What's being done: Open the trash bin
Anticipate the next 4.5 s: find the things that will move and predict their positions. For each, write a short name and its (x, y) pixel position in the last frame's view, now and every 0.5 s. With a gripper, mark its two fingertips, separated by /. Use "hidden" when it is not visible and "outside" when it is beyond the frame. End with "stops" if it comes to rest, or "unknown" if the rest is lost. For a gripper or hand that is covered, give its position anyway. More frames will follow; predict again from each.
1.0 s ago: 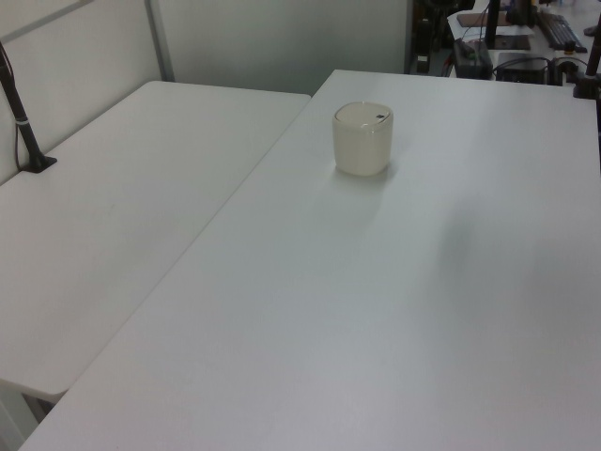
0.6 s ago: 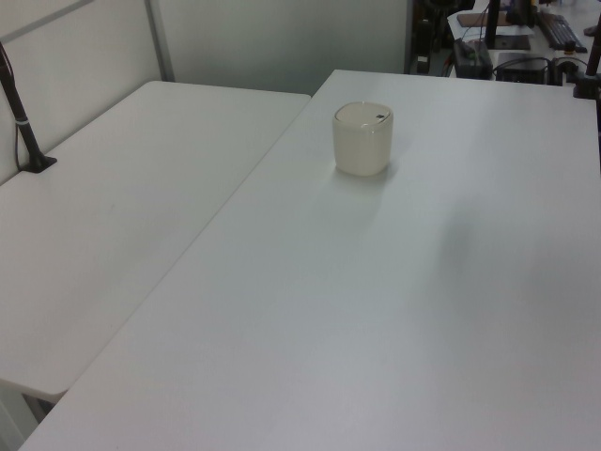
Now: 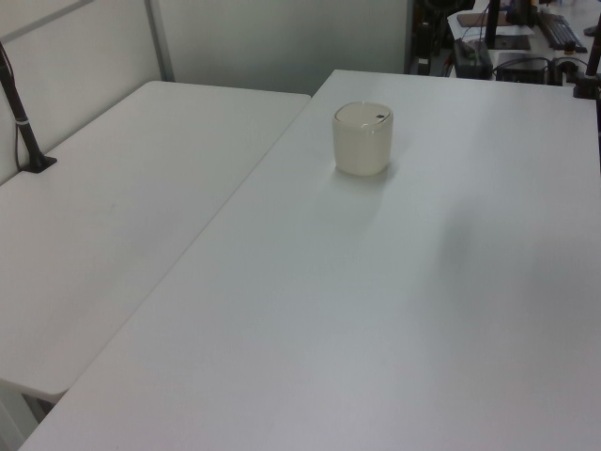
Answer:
gripper: (433, 55)/(422, 74) (428, 70)/(426, 73) (417, 76)/(417, 76) (392, 84)/(392, 85) (383, 95)/(383, 95) (377, 110)/(377, 110) (377, 114)/(377, 114) (380, 91)/(380, 91) (396, 91)/(396, 91) (416, 82)/(414, 86)

